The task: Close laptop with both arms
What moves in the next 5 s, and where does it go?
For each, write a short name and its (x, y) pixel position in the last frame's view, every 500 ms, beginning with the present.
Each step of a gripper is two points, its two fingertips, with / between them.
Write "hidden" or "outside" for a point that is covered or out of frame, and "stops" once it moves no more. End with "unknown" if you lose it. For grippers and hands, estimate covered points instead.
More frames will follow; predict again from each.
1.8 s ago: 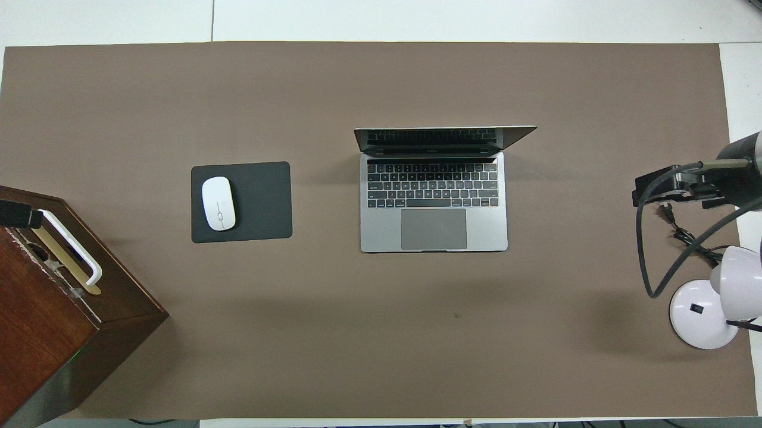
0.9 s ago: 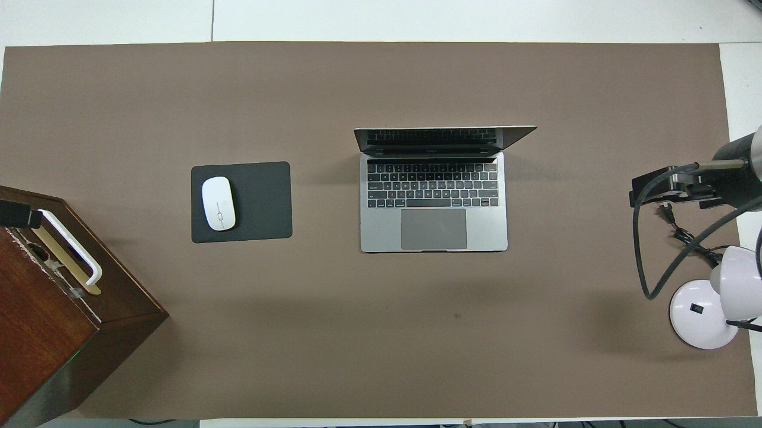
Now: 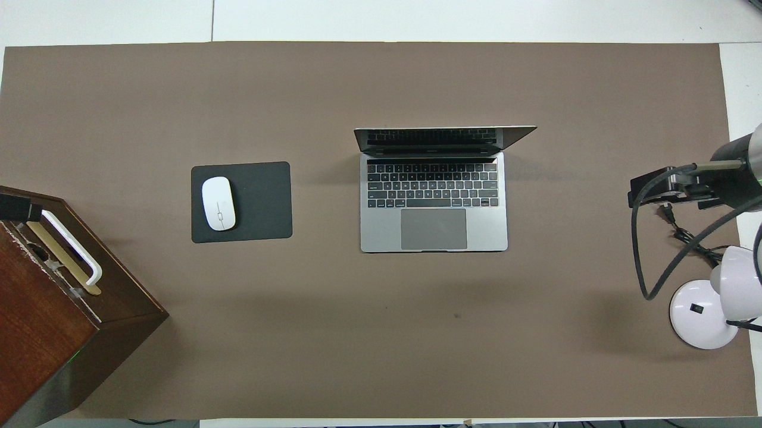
robot's left gripper: (30, 211)/outside (35, 213)/outside (39, 215)/outside (45, 215)/outside (37, 209)/outside stops
robot's right gripper: (699, 201)/(634, 199) (698, 201)/(633, 199) (697, 201)/(632, 200) (693, 203)/(629, 202) (690, 204)/(626, 203) (690, 205)/(626, 204) (680, 200)/(617, 200) (659, 193)/(606, 194) (649, 188)/(599, 190) (625, 166)/(575, 169) (577, 147)/(558, 149)

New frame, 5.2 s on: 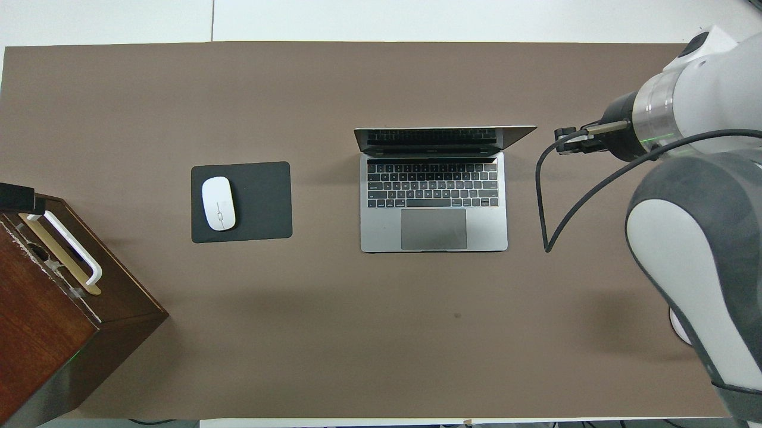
robot's left gripper: (34, 204)/outside (35, 204)/outside (33, 205)/outside (32, 207)/outside (33, 211)/(18, 212) (132, 198)/(131, 198) (267, 226)/(267, 226) (338, 241)/(337, 241) (368, 227)/(368, 227) (370, 220)/(370, 220) (370, 221)/(370, 221)
robot's right gripper: (564, 146)/(563, 146) (562, 136)/(562, 136) (540, 110)/(539, 110) (534, 104)/(533, 104) (534, 103)/(534, 103) (527, 109)/(526, 109) (521, 109)/(521, 109) (516, 111)/(515, 111) (514, 114)/(513, 114) (513, 116)/(512, 116) (510, 103)/(510, 103)

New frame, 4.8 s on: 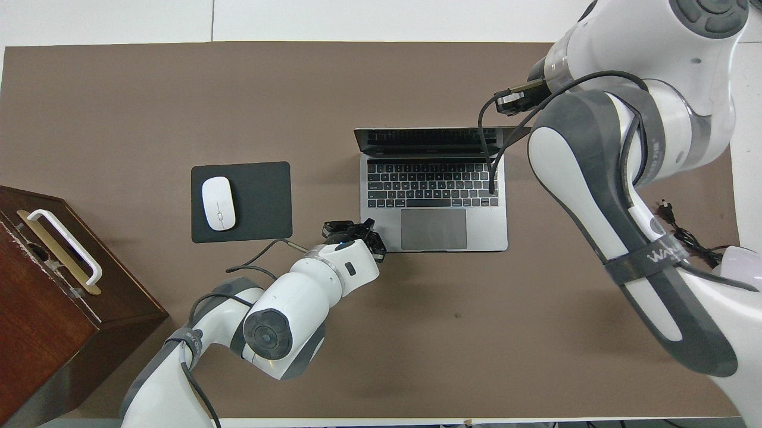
robot's right gripper: (511, 108)/(511, 108) (507, 100)/(506, 101) (495, 102)/(494, 103) (491, 112)/(490, 112) (480, 126)/(479, 126) (477, 150)/(476, 150) (484, 184)/(484, 184) (488, 202)/(488, 202) (489, 209)/(488, 209) stops

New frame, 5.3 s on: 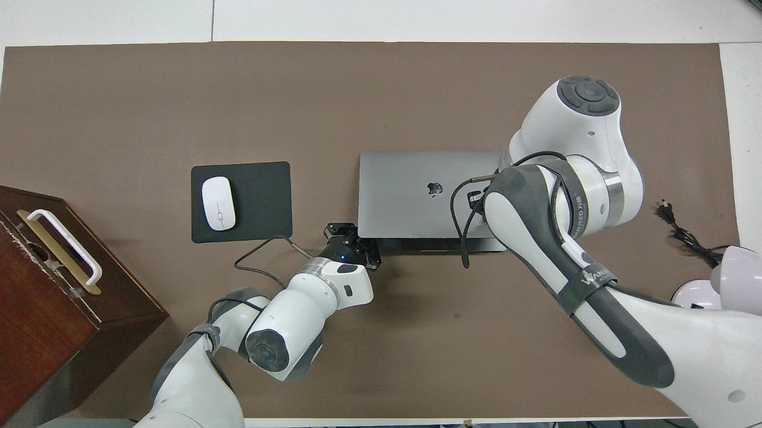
robot's left gripper: (370, 223)/(369, 222) (367, 225)/(367, 225) (367, 226)/(367, 225) (366, 226)/(366, 226) (366, 226)/(366, 226) (366, 226)/(366, 226) (366, 226)/(366, 226) (366, 226)/(366, 226) (366, 226)/(366, 226) (360, 230)/(360, 230) (341, 248)/(341, 248)

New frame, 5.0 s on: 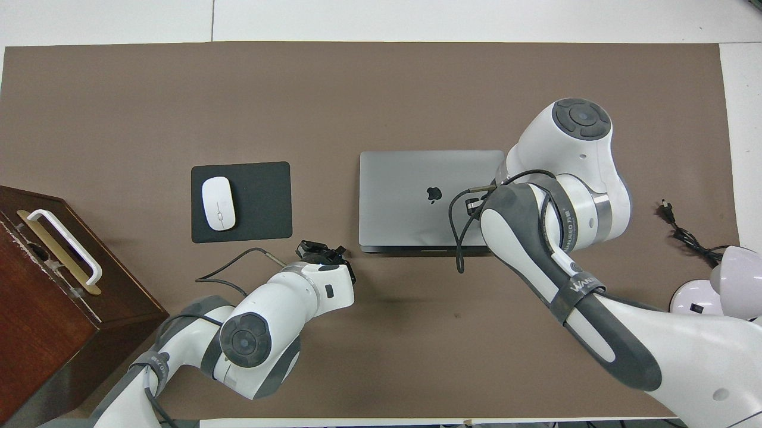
robot's left gripper: (340, 249)/(340, 248) (319, 259)/(319, 259) (288, 253)/(288, 252) (237, 233)/(236, 233) (177, 222)/(177, 221) (109, 220)/(109, 220) (59, 227)/(58, 227) (53, 227)/(33, 223) (54, 226)/outside (41, 200)/outside (50, 194)/outside
robot's right gripper: (486, 219)/(485, 219) (486, 219)/(485, 219) (486, 219)/(485, 219) (496, 207)/(496, 207) (533, 187)/(533, 187) (598, 191)/(581, 191) (663, 198)/(598, 199) (692, 209)/(623, 208) (720, 199)/(652, 199) (750, 198)/(683, 195) (745, 193)/(677, 190)

